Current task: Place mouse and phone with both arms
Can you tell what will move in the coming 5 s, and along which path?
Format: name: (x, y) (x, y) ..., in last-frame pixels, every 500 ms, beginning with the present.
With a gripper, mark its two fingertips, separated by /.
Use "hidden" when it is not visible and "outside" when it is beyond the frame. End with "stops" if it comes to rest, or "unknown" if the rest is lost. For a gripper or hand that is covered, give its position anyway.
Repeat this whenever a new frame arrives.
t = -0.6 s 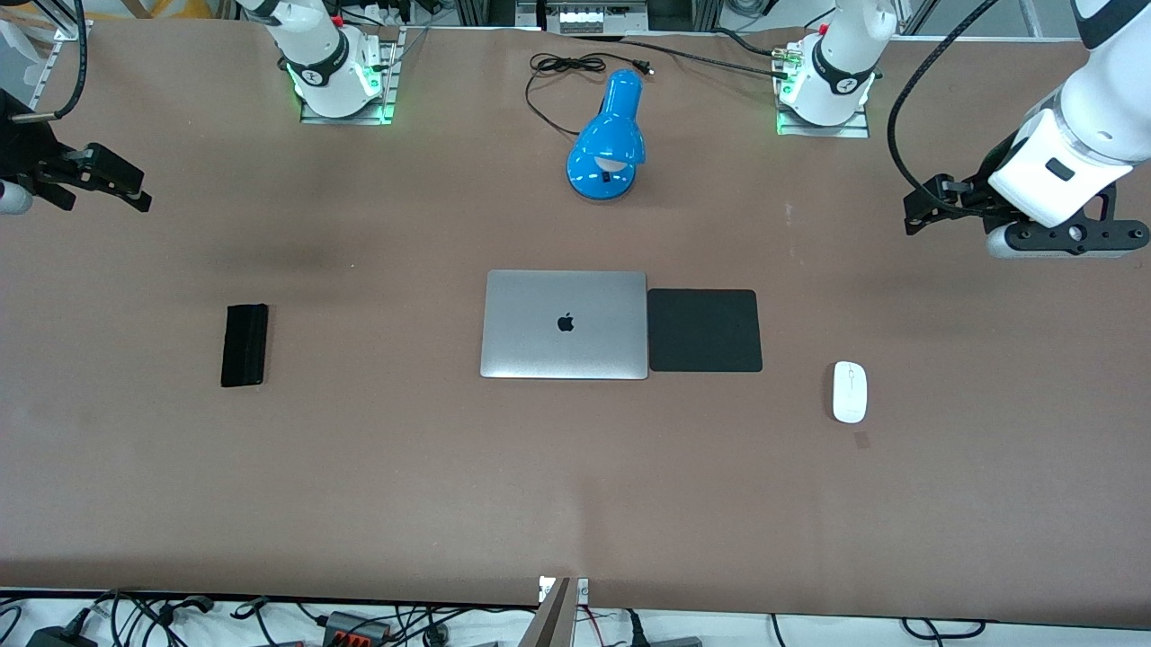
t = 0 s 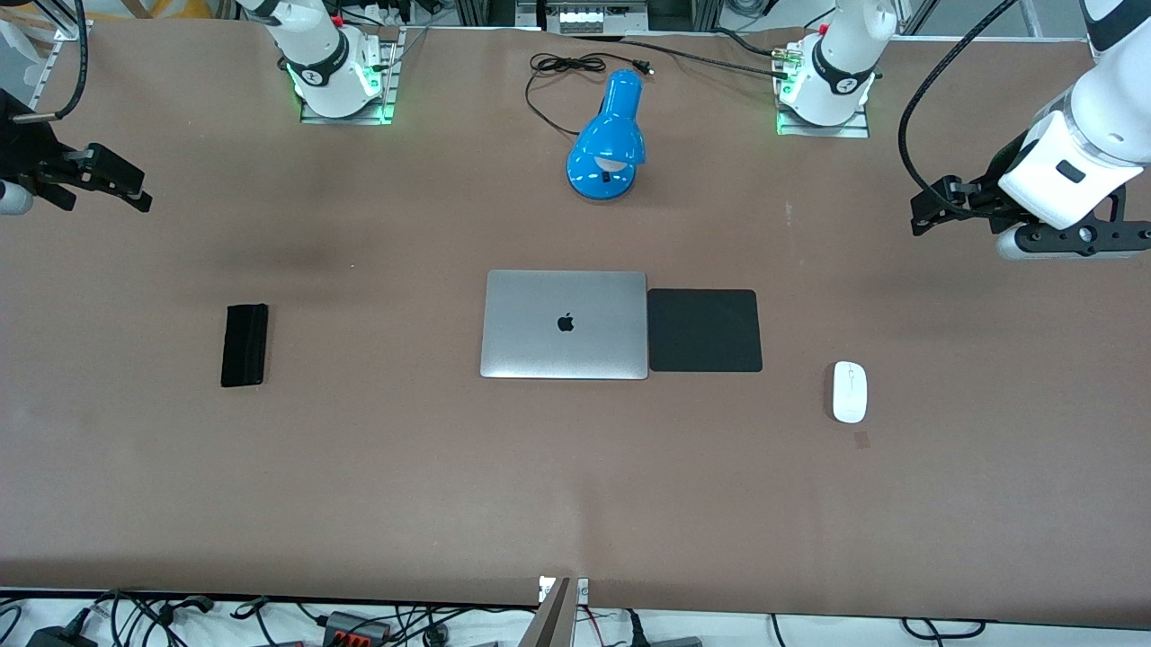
black phone: (245, 345) (245, 345) (245, 345) (245, 345) (245, 345) (245, 345) (245, 345) (245, 343) (246, 341) (247, 340) (312, 338)
robot's left gripper: (916, 229)/(988, 227) (912, 236)/(982, 234) (865, 302)/(926, 301) (831, 362)/(883, 363) (832, 377)/(879, 378) (832, 387)/(880, 390) (827, 392)/(873, 395) (826, 393)/(856, 395) (756, 369)/(787, 370) (718, 352)/(748, 351) (708, 348)/(740, 345)
robot's right gripper: (75, 205)/(145, 206) (105, 234)/(170, 235) (146, 293)/(205, 294) (184, 340)/(236, 342) (207, 345)/(255, 348) (220, 346)/(267, 346) (219, 347)/(265, 345) (223, 346)/(268, 344) (228, 346)/(264, 344) (228, 342)/(265, 338) (295, 338)/(333, 336)

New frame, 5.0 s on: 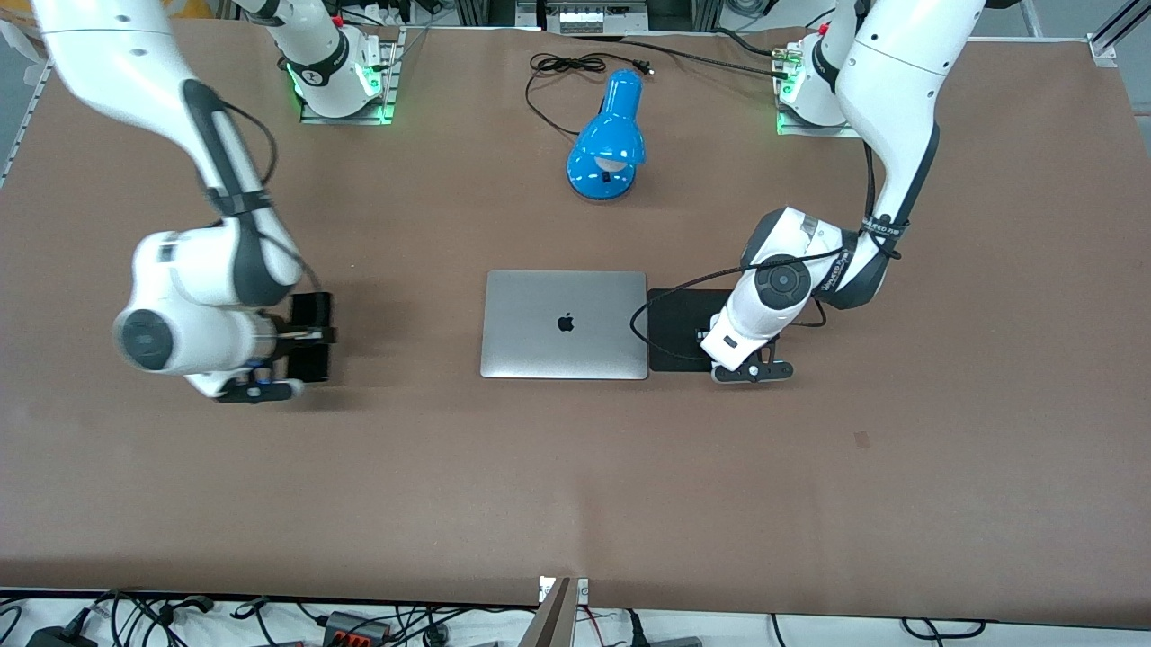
black phone: (309, 338) (373, 335) (428, 331) stops
robot's left gripper: (708, 348)/(740, 346) (717, 347)/(764, 341) (831, 321)/(889, 310) (925, 273)/(992, 252) (941, 250)/(1014, 241) (933, 223)/(1003, 218) (935, 229)/(1004, 224) (941, 225)/(1011, 219) stops
robot's right gripper: (291, 338)/(329, 336) (378, 335)/(416, 335) (411, 330)/(448, 329) (418, 329)/(454, 328) (392, 336)/(441, 336) (279, 314)/(339, 318) (163, 303)/(229, 313) (48, 289)/(119, 294) (61, 279)/(133, 280) (66, 247)/(137, 248) (71, 244)/(142, 245)

